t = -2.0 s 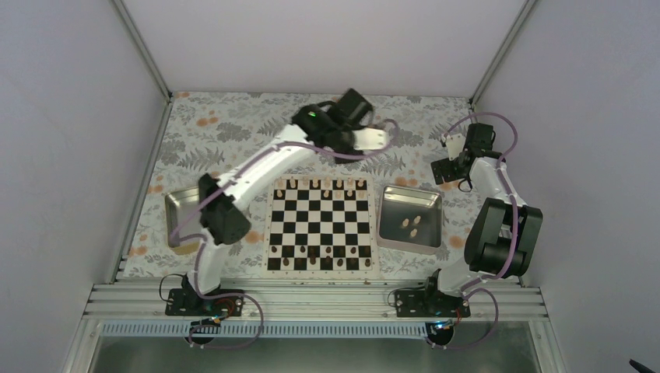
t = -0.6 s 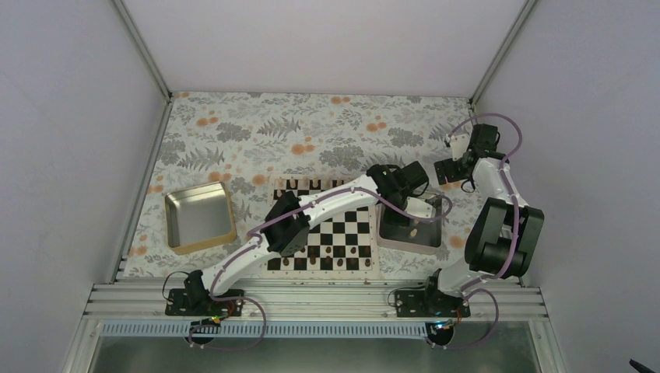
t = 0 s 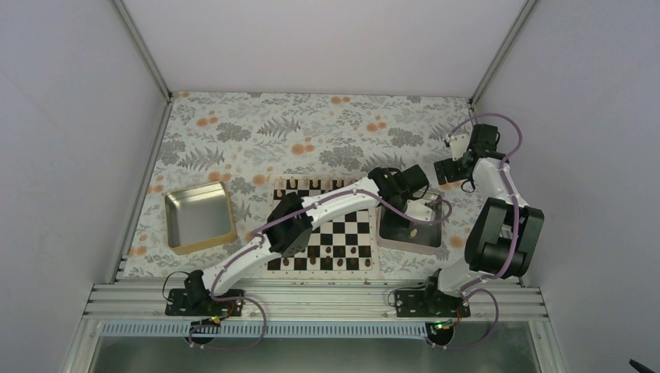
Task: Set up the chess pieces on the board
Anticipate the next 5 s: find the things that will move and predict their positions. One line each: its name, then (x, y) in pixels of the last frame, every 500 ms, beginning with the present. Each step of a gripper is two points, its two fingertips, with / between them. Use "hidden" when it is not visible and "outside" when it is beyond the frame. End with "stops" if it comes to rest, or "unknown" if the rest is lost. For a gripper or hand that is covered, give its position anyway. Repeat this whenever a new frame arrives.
robot's left gripper: (408, 218)/(405, 229) (409, 220)/(407, 228) (407, 225)/(407, 227) (403, 220)/(402, 222) (370, 176)/(370, 178) (306, 187)/(307, 189) (292, 185)/(292, 187) (293, 191)/(294, 193) stops

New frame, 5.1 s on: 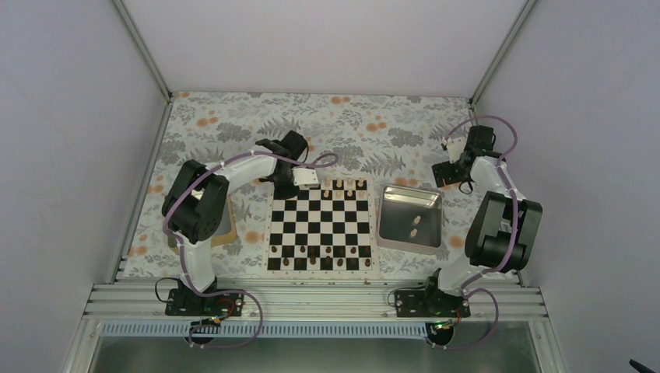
robot's left gripper: (291, 190)/(293, 196) (332, 148)/(333, 160) (415, 196)/(411, 212) (428, 205)/(425, 223) (427, 210)/(424, 226) (422, 215)/(420, 226) (419, 220)/(417, 226) (418, 221)/(418, 222) (412, 197)/(412, 199) (326, 181)/(326, 185) (302, 188)/(302, 191)

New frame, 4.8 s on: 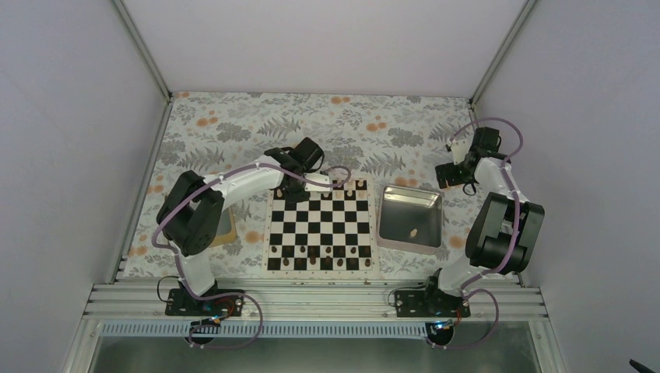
robot's left gripper: (303, 190)/(303, 193) (304, 191)/(304, 194) (305, 193)/(305, 196) (304, 193)/(305, 196) (305, 192)/(305, 196) (303, 189)/(304, 199) (305, 180)/(305, 190) (276, 120)/(287, 152) (180, 103)/(209, 121) stops
robot's right gripper: (438, 178)/(467, 173) (439, 178)/(468, 173) (439, 179)/(468, 173) (439, 179)/(468, 173) (439, 179)/(468, 173) (439, 179)/(468, 173) (439, 179)/(467, 174) (431, 190)/(453, 175) (420, 230)/(433, 215) (412, 237)/(422, 223) (413, 233)/(418, 225)

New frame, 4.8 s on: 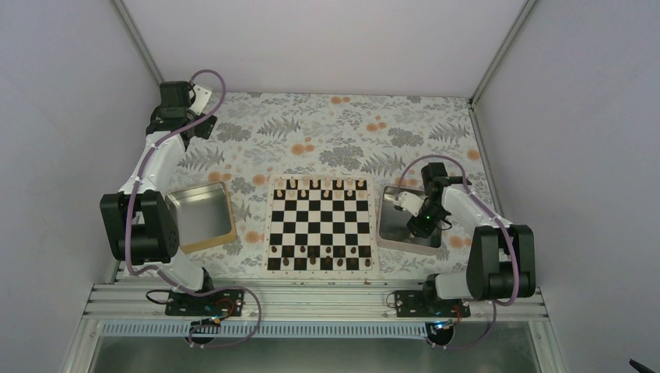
light wooden pawn: (414, 233) (414, 233) hidden hidden hidden hidden hidden hidden hidden hidden (315, 194)
robot's left gripper: (176, 105)/(207, 120) (178, 106)/(208, 121) (179, 106)/(210, 121) (185, 105)/(215, 120) (191, 105)/(221, 121) (192, 105)/(222, 121) (193, 103)/(222, 120) stops
robot's right gripper: (413, 234)/(420, 224) (415, 230)/(416, 228) (415, 207)/(416, 206) (359, 186)/(360, 184) (315, 187)/(315, 185) (314, 195)/(314, 193) (314, 194)/(314, 192) (314, 194)/(314, 190) (312, 198)/(315, 182) (322, 148)/(339, 117) (328, 147)/(346, 116)

